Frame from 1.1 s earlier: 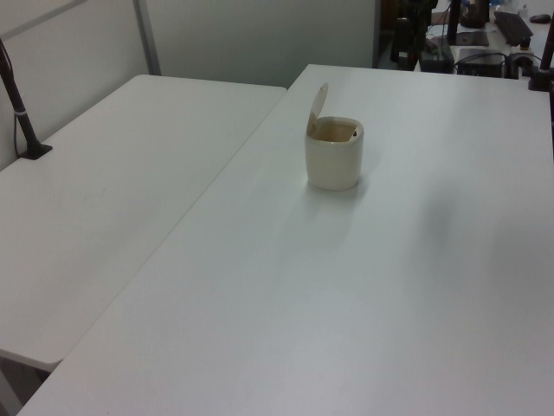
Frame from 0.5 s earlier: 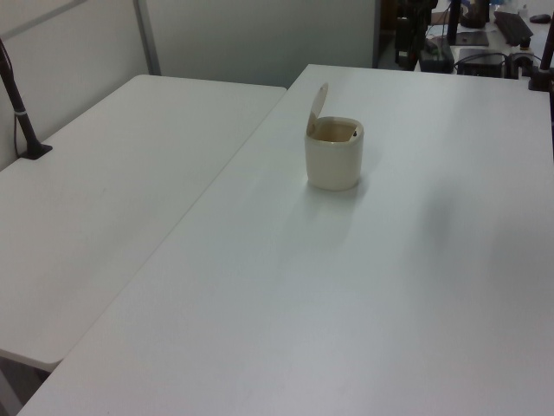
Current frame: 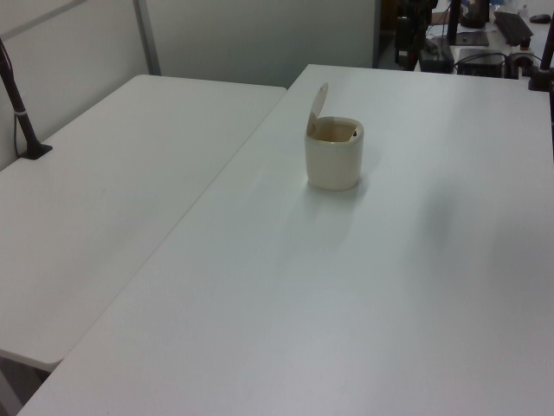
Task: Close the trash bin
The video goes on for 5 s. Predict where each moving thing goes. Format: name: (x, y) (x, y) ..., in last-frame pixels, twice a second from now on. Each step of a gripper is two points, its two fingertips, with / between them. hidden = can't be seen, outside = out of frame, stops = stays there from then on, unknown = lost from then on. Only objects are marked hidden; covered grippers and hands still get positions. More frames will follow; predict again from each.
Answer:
cream trash bin lid: (318, 109) (318, 109) (318, 109) (318, 109) (318, 109) (318, 109) (327, 118) (334, 129) stops
gripper: (419, 49)/(405, 66) (417, 55)/(405, 69) (398, 73)/(398, 73) (339, 64)/(338, 64) (299, 74)/(299, 74) (302, 93)/(301, 93) (327, 115)/(327, 115) (338, 133)/(338, 133) (338, 135)/(338, 135) (346, 124)/(346, 125) (410, 77)/(404, 88)

